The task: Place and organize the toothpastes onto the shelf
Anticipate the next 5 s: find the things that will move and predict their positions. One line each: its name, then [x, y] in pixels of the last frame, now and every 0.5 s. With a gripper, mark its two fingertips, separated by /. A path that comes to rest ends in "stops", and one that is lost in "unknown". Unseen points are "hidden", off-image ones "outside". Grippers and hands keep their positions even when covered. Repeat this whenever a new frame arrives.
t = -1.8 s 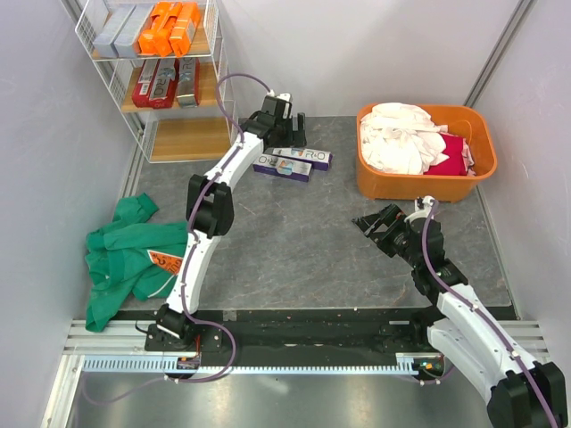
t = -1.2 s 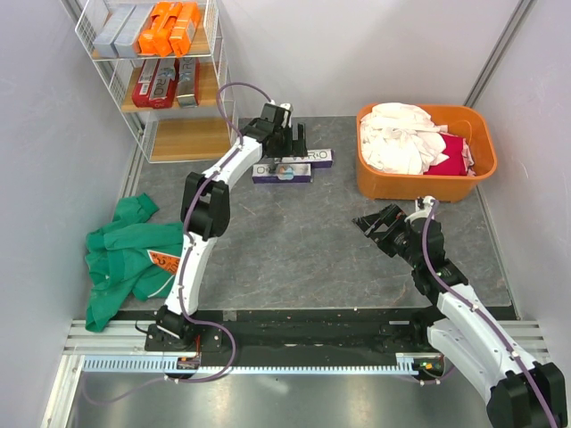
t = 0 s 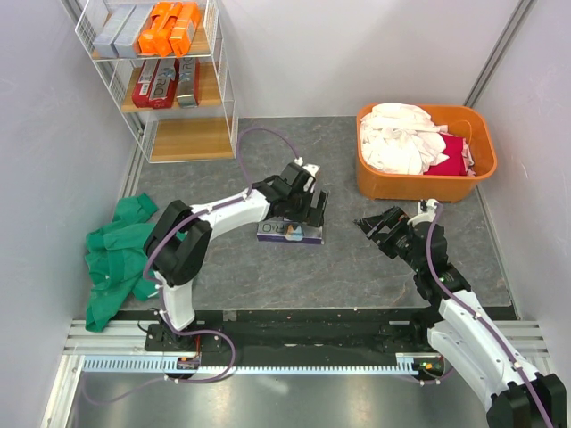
purple and silver toothpaste box: [290, 232] [291, 238] [292, 245] [293, 247] [305, 256] [319, 267] [321, 267] [323, 268] [321, 263] [325, 262] [325, 264]
robot's left gripper: [297, 217]/[322, 224] [273, 224]/[300, 234] [260, 235]/[287, 246] [264, 229]/[288, 245] [280, 233]/[301, 250] [293, 250]/[314, 268] [292, 270]/[311, 284] [303, 266]/[323, 278] [305, 244]/[326, 250] [315, 245]/[339, 252] [309, 248]/[336, 257]
robot's right gripper: [356, 221]/[371, 234] [356, 222]/[371, 236] [356, 223]/[371, 236] [354, 225]/[369, 239] [353, 227]/[368, 241] [344, 228]/[359, 240] [328, 240]/[343, 249] [328, 256]/[343, 262] [328, 263]/[341, 270] [329, 251]/[342, 257] [336, 256]/[351, 264]

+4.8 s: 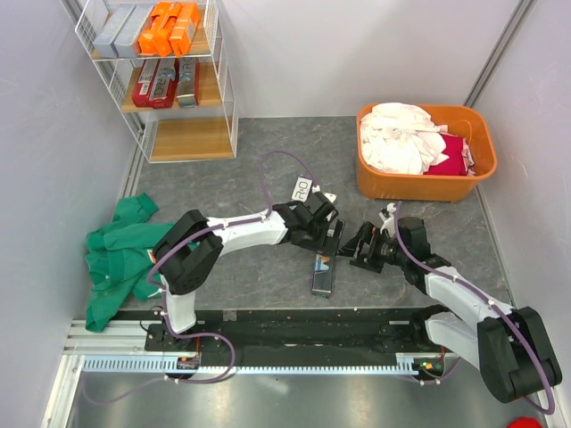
purple and silver toothpaste box: [326, 263] [325, 265] [322, 267] [311, 268] [313, 270] [317, 272] [327, 274] [327, 272] [327, 271] [328, 252] [335, 233]
robot's left gripper: [309, 246]/[336, 254] [316, 253]/[337, 261] [321, 256]/[336, 261] [304, 256]/[319, 260] [293, 257]/[308, 261] [319, 258]/[333, 265] [328, 261]/[342, 270] [325, 255]/[346, 269] [308, 221]/[329, 227] [295, 237]/[300, 229] [302, 240]/[303, 231]
robot's right gripper: [334, 252]/[349, 261] [339, 258]/[355, 263] [335, 258]/[346, 255] [338, 253]/[349, 249] [337, 246]/[351, 248] [336, 243]/[349, 248] [338, 243]/[346, 246] [340, 242]/[345, 244] [340, 242]/[345, 244] [343, 224]/[349, 226] [358, 204]/[363, 207]

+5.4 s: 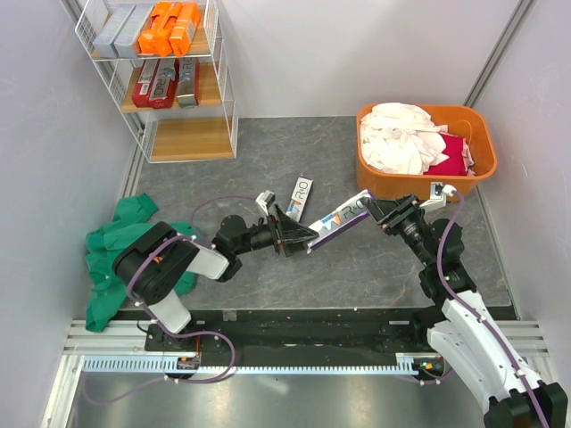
purple and silver toothpaste box: [337, 222] [340, 223] [341, 227] [345, 228] [346, 227] [345, 226] [329, 217] [283, 208] [233, 196] [202, 183] [181, 163]
robot's left gripper: [315, 243]/[316, 233] [324, 250]/[325, 238] [326, 244]/[327, 235] [328, 243]/[328, 233] [331, 244]/[331, 238] [330, 241]/[331, 236] [316, 232]/[316, 227] [271, 223]/[270, 217] [224, 213]/[222, 206] [197, 204]/[194, 197] [178, 176]/[176, 168]
robot's right gripper: [363, 198]/[367, 202] [366, 197]/[370, 201] [366, 202]/[369, 206] [372, 206]/[374, 211] [378, 207]/[379, 212] [376, 205]/[378, 215] [374, 204]/[377, 218] [372, 206]/[376, 221] [368, 209]/[373, 224] [365, 210]/[371, 226] [362, 212]/[368, 228]

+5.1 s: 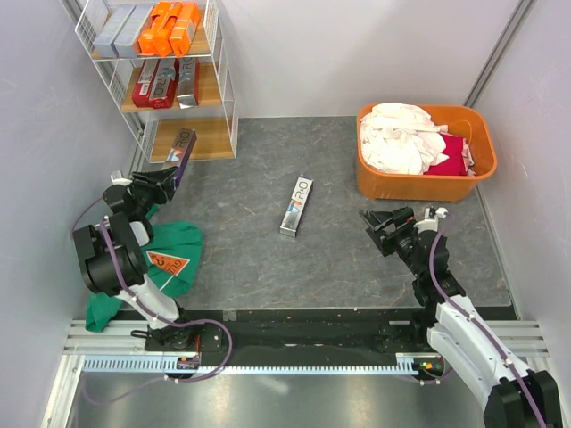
purple and silver toothpaste box: [178, 160] [185, 153] [192, 146] [199, 139] stops
robot's left gripper: [179, 175]/[177, 167] [185, 166]/[183, 157] [196, 154]/[195, 145] [202, 157]/[200, 135] [202, 168]/[206, 145] [217, 188]/[226, 168] [261, 197]/[283, 189] [285, 200]/[312, 204] [283, 209]/[310, 215] [286, 218]/[300, 222] [287, 225]/[301, 229]
robot's right gripper: [361, 212]/[368, 228] [358, 213]/[365, 228] [358, 214]/[365, 230] [357, 216]/[364, 231] [353, 215]/[364, 229] [349, 218]/[362, 232] stops

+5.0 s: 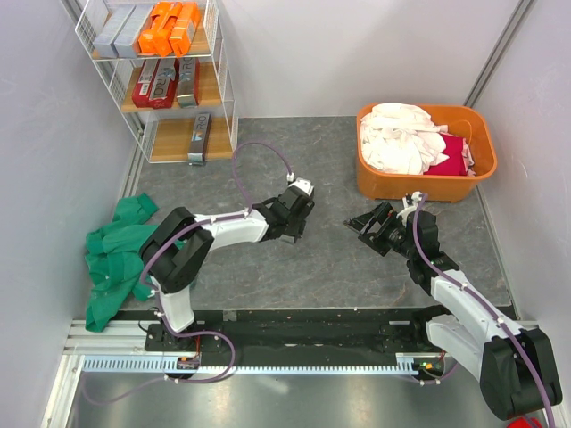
purple and silver toothpaste box: [297, 212] [325, 224] [341, 236] [343, 236] [344, 236] [349, 224] [355, 210] [357, 207] [357, 205] [335, 202] [292, 197]
robot's left gripper: [286, 223]/[300, 228] [309, 236]/[323, 243] [324, 248]/[337, 257] [324, 248]/[342, 262] [315, 231]/[341, 246] [300, 225]/[312, 219] [316, 232]/[317, 221] [335, 235]/[336, 228] [337, 228]/[337, 224] [319, 226]/[320, 222] [278, 219]/[278, 213]
robot's right gripper: [346, 222]/[359, 235] [346, 220]/[359, 234] [346, 218]/[356, 231] [348, 221]/[352, 226] [349, 220]/[352, 225] [357, 208]/[361, 211] [366, 192]/[370, 196] [367, 188]/[371, 193] [369, 186]/[372, 191] [360, 187]/[366, 201] [356, 191]/[363, 205]

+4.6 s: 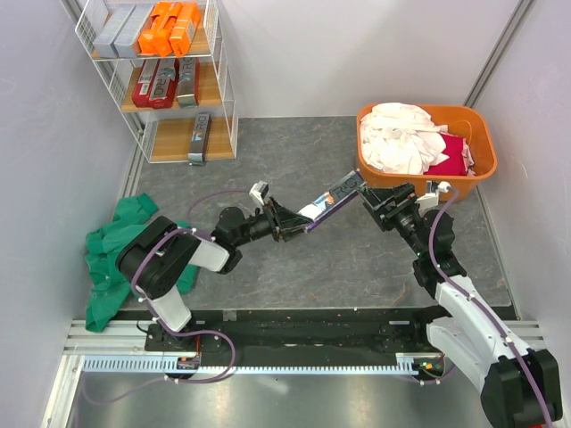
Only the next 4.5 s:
purple and silver toothpaste box: [331, 202] [285, 196] [238, 190] [192, 185] [179, 166] [175, 150] [177, 139] [181, 137] stops
robot's left gripper: [312, 225]/[312, 220] [268, 217]/[267, 212] [216, 202]/[215, 197] [191, 208]/[190, 202] [179, 189]/[178, 182] [171, 175]/[170, 167] [178, 157]/[178, 149] [184, 154]/[184, 146] [182, 166]/[185, 144] [190, 184]/[196, 162]
robot's right gripper: [359, 188]/[365, 202] [356, 192]/[363, 206] [354, 193]/[361, 207] [353, 194]/[360, 209] [350, 198]/[358, 213] [347, 200]/[355, 215] [346, 202]/[355, 217] [347, 205]/[357, 220] stops

